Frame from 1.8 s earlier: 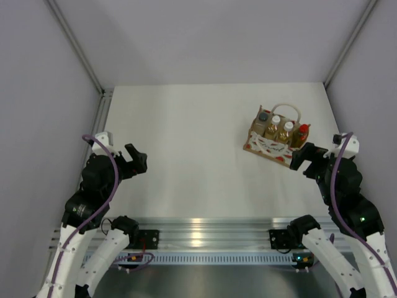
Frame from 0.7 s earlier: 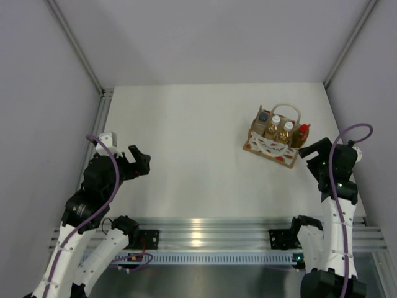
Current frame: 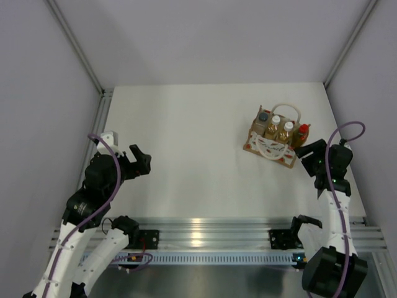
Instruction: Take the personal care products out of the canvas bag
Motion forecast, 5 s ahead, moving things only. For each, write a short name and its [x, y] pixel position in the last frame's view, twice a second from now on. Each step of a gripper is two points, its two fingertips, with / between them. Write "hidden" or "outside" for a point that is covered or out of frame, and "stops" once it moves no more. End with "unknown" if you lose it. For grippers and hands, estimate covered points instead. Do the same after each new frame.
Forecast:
robot's left gripper: [128, 161]/[150, 157] [130, 161]/[153, 157] [133, 161]/[155, 157] [194, 139]/[214, 139] [276, 130]/[296, 141] [298, 123]/[312, 132] [301, 126]/[315, 135] [303, 125]/[310, 130] stops
robot's right gripper: [296, 149]/[302, 159] [297, 150]/[299, 154] [299, 150]/[300, 152] [297, 152]/[298, 153] stops

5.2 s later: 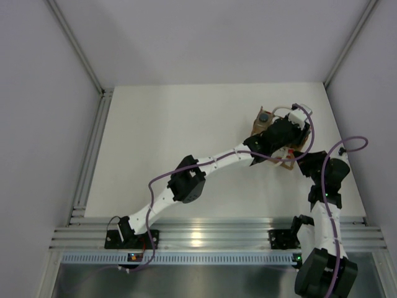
yellow bottle with red cap: [299, 142] [300, 141] [300, 139] [301, 134] [303, 123] [287, 121] [245, 131] [206, 133] [202, 140] [205, 149] [206, 150]
robot's left gripper: [305, 126]/[312, 130] [304, 125]/[311, 130] [307, 122]/[314, 127] [310, 111]/[318, 117] [314, 93]/[322, 98] [294, 89]/[303, 94] [247, 103]/[255, 107] [200, 107]/[208, 109] [196, 118]/[204, 119] [202, 127]/[209, 128] [195, 123]/[217, 127]

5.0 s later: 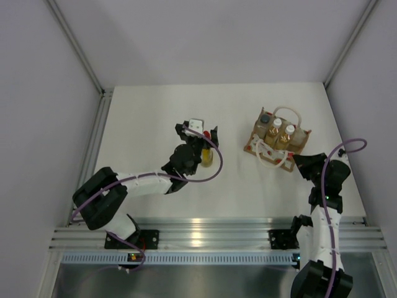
robot's left gripper: [195, 123]/[217, 127] [230, 99]/[255, 106] [273, 115]/[292, 127] [285, 121]/[302, 131] [286, 121]/[302, 130] [286, 122]/[302, 132] [283, 127]/[299, 135] [288, 127]/[294, 130] [288, 127]/[295, 131] [288, 128]/[294, 132] [285, 129]/[294, 134]

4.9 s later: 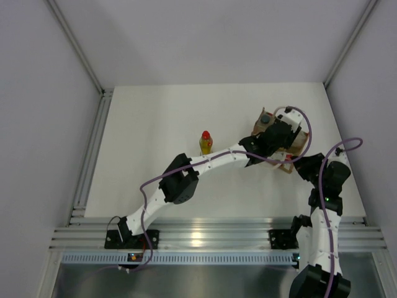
amber bottle with white cap: [284, 139] [284, 139] [284, 138] [284, 137] [284, 137] [286, 132] [286, 125] [272, 117] [232, 107] [201, 110] [191, 127]
robot's left gripper: [286, 129]/[294, 134] [287, 129]/[293, 133] [287, 129]/[294, 133] [287, 129]/[293, 133] [287, 130]/[294, 134] [289, 125]/[296, 129] [290, 109]/[298, 113] [276, 99]/[285, 103] [234, 89]/[242, 92] [194, 92]/[202, 92] [187, 113]/[194, 114]

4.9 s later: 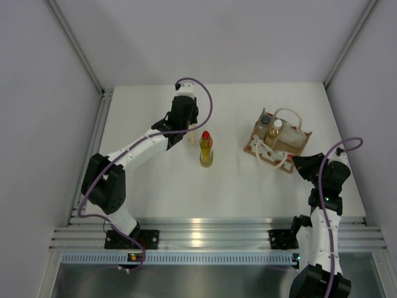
robot's left gripper: [187, 111]/[194, 111] [187, 117]/[194, 118] [182, 108]/[200, 108] [238, 107]/[261, 116] [272, 115]/[288, 124] [274, 121]/[289, 128] [276, 121]/[286, 126] [276, 121]/[285, 125] [275, 121]/[284, 125] [278, 122]/[285, 126] [279, 123]/[286, 127]

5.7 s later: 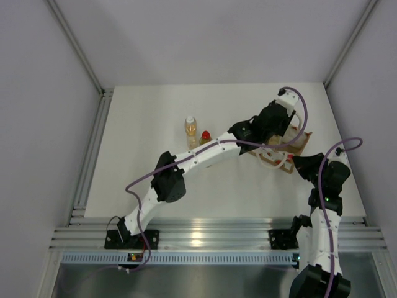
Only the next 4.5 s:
amber bottle with white cap: [279, 128] [275, 118] [252, 98] [223, 101] [219, 118] [223, 129] [226, 131] [226, 131] hidden hidden
robot's left gripper: [281, 117]/[288, 121] [277, 102]/[285, 106] [253, 74]/[263, 77] [215, 78]/[223, 78] [214, 101]/[221, 102] [220, 113]/[227, 114] [222, 115]/[229, 116] [221, 109]/[238, 110] [251, 95]/[271, 100] [259, 116]/[274, 123]

